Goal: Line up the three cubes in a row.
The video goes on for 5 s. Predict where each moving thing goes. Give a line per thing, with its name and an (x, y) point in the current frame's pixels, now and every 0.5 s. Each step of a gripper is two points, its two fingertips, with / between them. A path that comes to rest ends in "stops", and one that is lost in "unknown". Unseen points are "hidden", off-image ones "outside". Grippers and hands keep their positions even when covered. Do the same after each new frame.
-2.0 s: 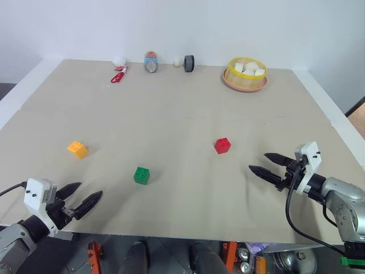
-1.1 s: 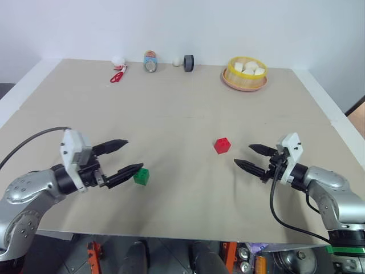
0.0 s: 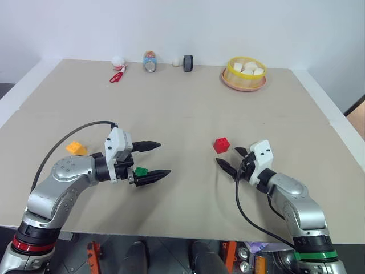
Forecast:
red cube: (222, 145) (222, 145) (222, 146) (220, 149) (208, 172) (213, 170) (212, 171) (212, 171) (211, 171) (213, 171) (210, 171)
left gripper: (161, 144)/(171, 170) (163, 143)/(173, 169) (162, 141)/(173, 167) (158, 139)/(165, 168) (156, 147)/(159, 179) (147, 147)/(153, 179) (144, 145)/(150, 177) (142, 143)/(148, 175) (139, 142)/(146, 173) (125, 150)/(136, 176) (122, 171)/(138, 191)
right gripper: (234, 148)/(216, 158) (229, 145)/(211, 154) (226, 141)/(212, 148) (223, 145)/(213, 153) (207, 164)/(203, 181) (211, 163)/(208, 178) (211, 163)/(207, 180) (211, 163)/(207, 182) (211, 162)/(208, 185) (231, 152)/(228, 174) (230, 108)/(223, 128)

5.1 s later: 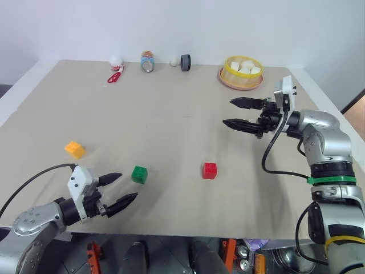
green cube: (139, 175) (139, 175) (138, 174) (137, 169) (145, 146) (161, 155) (174, 163) (178, 167) (180, 167) (178, 167) (177, 166)
left gripper: (122, 174)/(138, 193) (128, 171)/(145, 185) (132, 168)/(149, 178) (132, 167)/(145, 173) (143, 146)/(153, 153) (159, 152)/(166, 162) (173, 158)/(178, 171) (177, 162)/(182, 175) (178, 162)/(182, 176) (176, 161)/(178, 180) (174, 160)/(174, 183)
right gripper: (229, 101)/(222, 121) (216, 105)/(211, 128) (208, 111)/(204, 136) (209, 115)/(207, 141) (214, 136)/(218, 166) (217, 140)/(220, 170) (219, 142)/(221, 173) (218, 143)/(218, 174) (218, 141)/(218, 171) (218, 139)/(218, 169) (217, 136)/(217, 167)

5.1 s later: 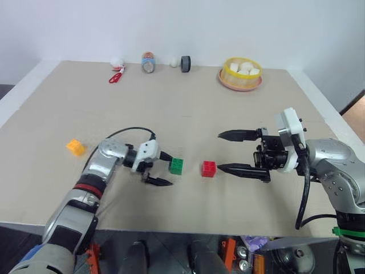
red cube: (209, 169) (204, 168) (206, 169) (206, 169) (207, 166) (209, 162) (207, 159) stops
green cube: (176, 166) (173, 166) (174, 166) (175, 167) (177, 164) (178, 160) (178, 157) (174, 156) stops
yellow cube: (76, 147) (72, 150) (73, 150) (74, 150) (78, 147) (82, 144) (86, 141) (83, 140) (80, 140) stops
left gripper: (174, 159)/(173, 184) (129, 162)/(138, 177) (90, 170)/(111, 176) (51, 174)/(81, 172) (58, 162)/(86, 160) (65, 149)/(92, 149) (76, 145)/(96, 146) (77, 144)/(93, 146) (68, 150)/(91, 151) (63, 149)/(92, 149) (68, 139)/(91, 139)
right gripper: (217, 136)/(217, 166) (208, 131)/(208, 162) (195, 127)/(196, 159) (184, 124)/(187, 156) (186, 123)/(187, 154) (187, 122)/(188, 153) (188, 121)/(188, 152) (188, 120)/(189, 151) (188, 119)/(188, 150) (187, 118)/(188, 149) (185, 118)/(186, 148)

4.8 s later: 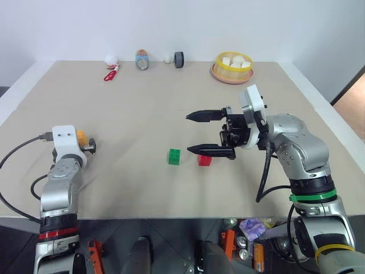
yellow cube: (80, 138) (80, 139) (101, 128) (140, 146) (156, 157) (153, 155) (150, 153) (149, 154) stops
left gripper: (64, 139)/(92, 138) (74, 139)/(90, 139) (94, 130)/(108, 130) (135, 143)/(147, 152) (154, 153)/(161, 165) (151, 151)/(158, 163) (148, 149)/(155, 162) (147, 150)/(153, 163) stops
right gripper: (185, 118)/(186, 148) (185, 118)/(186, 148) (186, 118)/(187, 148) (208, 134)/(211, 164) (213, 135)/(213, 165) (215, 136)/(215, 167) (218, 138)/(218, 168) (220, 140)/(220, 170) (224, 141)/(223, 170) (228, 141)/(226, 170) (230, 141)/(227, 169)

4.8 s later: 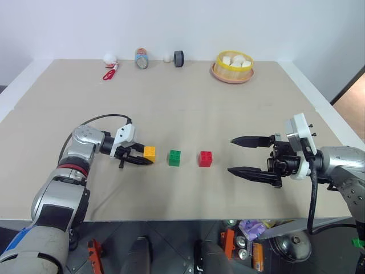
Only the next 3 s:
left gripper: (148, 150)/(153, 163) (143, 152)/(149, 166) (145, 150)/(149, 166) (148, 147)/(151, 167) (143, 147)/(143, 169) (115, 138)/(122, 156) (83, 125)/(105, 130)
right gripper: (230, 142)/(227, 169) (230, 141)/(227, 169) (231, 139)/(228, 167) (231, 137)/(228, 165) (230, 134)/(227, 162) (234, 123)/(228, 148) (250, 106)/(236, 124)

